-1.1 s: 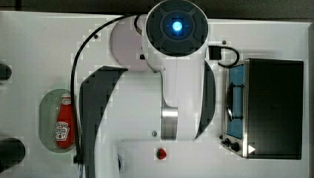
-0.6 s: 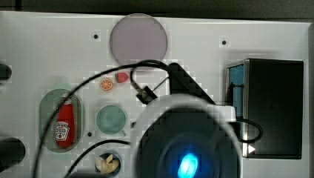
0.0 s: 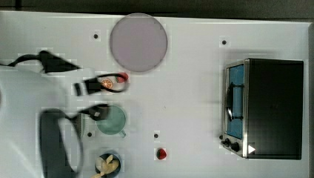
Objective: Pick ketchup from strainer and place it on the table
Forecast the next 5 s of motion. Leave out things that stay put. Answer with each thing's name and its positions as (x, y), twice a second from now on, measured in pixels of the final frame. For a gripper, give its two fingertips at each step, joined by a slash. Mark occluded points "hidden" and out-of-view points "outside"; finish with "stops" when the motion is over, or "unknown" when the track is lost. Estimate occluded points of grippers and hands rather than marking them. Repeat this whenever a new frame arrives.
red ketchup bottle: hidden (65, 122) (65, 122) (65, 122) (63, 123) (50, 126) (37, 129) (28, 128) (57, 108) (102, 84) (139, 81)
gripper: (99, 107)/(68, 92) (55, 122)/(26, 118) (50, 124)/(24, 125) (65, 122)/(42, 123) (75, 120)/(54, 120) (71, 123)/(56, 122) (53, 130)/(37, 126) (30, 130)/(11, 127) (55, 104)/(36, 100) (120, 83)/(102, 77) (161, 83)/(144, 78)

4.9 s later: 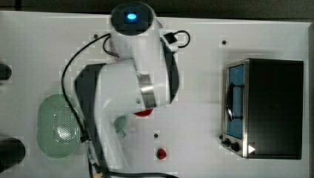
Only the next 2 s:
red ketchup bottle: (139, 81) hidden hidden (169, 102) (169, 102)
gripper: (155, 82)/(137, 78) (167, 84)/(151, 81) (172, 104)/(156, 100) (175, 102)/(154, 96) (194, 87)/(169, 74)

